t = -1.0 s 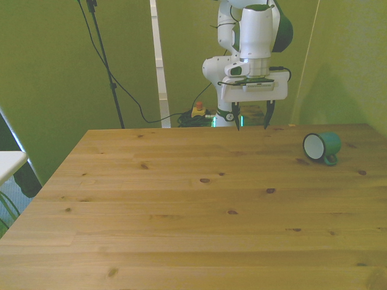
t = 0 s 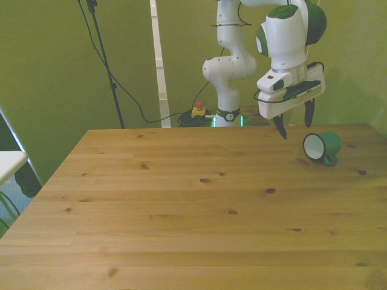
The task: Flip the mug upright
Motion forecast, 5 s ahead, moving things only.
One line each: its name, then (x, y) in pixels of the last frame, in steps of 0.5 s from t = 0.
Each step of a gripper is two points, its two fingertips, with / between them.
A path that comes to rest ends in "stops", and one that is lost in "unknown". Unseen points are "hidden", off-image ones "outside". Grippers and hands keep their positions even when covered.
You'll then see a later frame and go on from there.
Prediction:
teal enamel mug: (322, 148) (322, 148) (322, 148) (322, 148) (322, 148) (322, 148) (322, 148) (322, 148) (324, 145) (323, 138) (309, 120)
gripper: (285, 136)/(306, 125) (301, 142)/(319, 126) (312, 147)/(327, 127) (319, 140)/(332, 118) (319, 139)/(331, 116) (323, 142)/(332, 119) (326, 143)/(335, 119) (328, 138)/(333, 125) (329, 135)/(331, 130) (334, 125)/(334, 125) (321, 105)/(321, 105)

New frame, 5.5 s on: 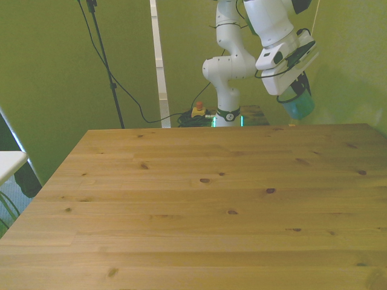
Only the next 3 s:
teal enamel mug: (296, 101) (272, 119) (251, 135) (245, 145) (244, 152) (245, 155) (247, 155)
gripper: (306, 100)/(306, 100) (278, 120)/(278, 120) (263, 137)/(263, 137) (258, 146)/(258, 146) (257, 152)/(257, 152) (255, 154)/(257, 153) (261, 146)/(274, 140)

